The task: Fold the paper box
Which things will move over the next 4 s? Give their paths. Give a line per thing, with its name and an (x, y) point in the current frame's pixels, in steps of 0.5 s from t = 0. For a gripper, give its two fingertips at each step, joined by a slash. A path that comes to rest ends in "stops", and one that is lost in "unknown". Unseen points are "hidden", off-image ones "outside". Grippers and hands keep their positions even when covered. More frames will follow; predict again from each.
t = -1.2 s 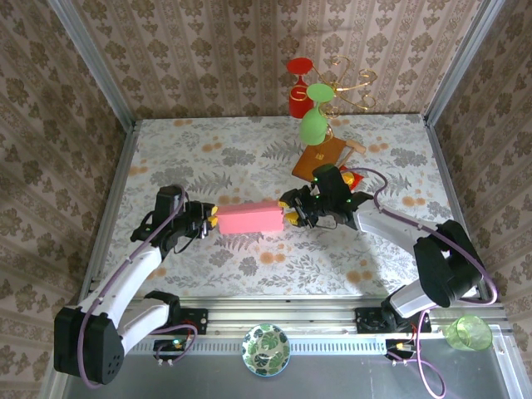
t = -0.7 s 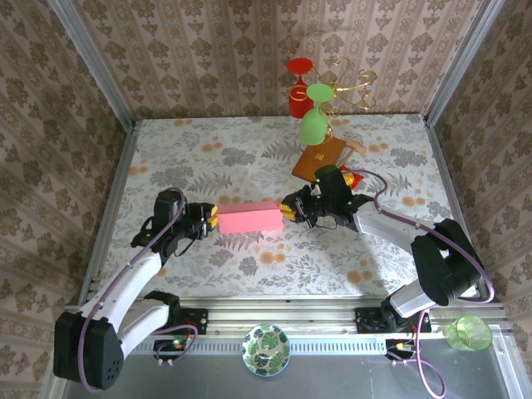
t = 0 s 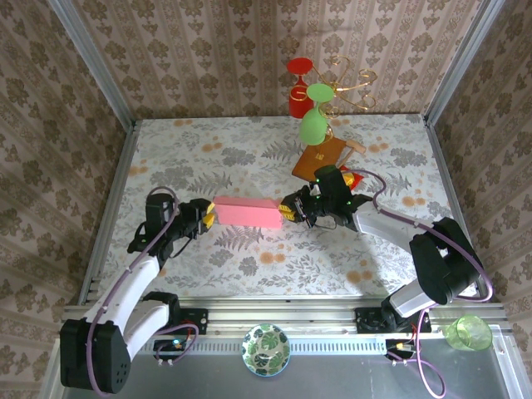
pink paper box: (248, 212) (248, 210) (249, 210) (252, 213) (263, 224) stops
robot's left gripper: (213, 213)/(213, 204) (210, 204)/(211, 195) (214, 205)/(214, 197) (214, 207)/(215, 204) (210, 240)/(212, 236) (170, 213)/(188, 190) (139, 226)/(171, 220) (154, 201)/(182, 197) (158, 192)/(187, 191)
robot's right gripper: (280, 207)/(282, 211) (280, 207)/(282, 210) (280, 206)/(282, 210) (281, 208)/(284, 211) (299, 239)/(305, 241) (336, 194)/(366, 203) (372, 204)/(404, 211) (359, 188)/(388, 190) (356, 185)/(384, 186)

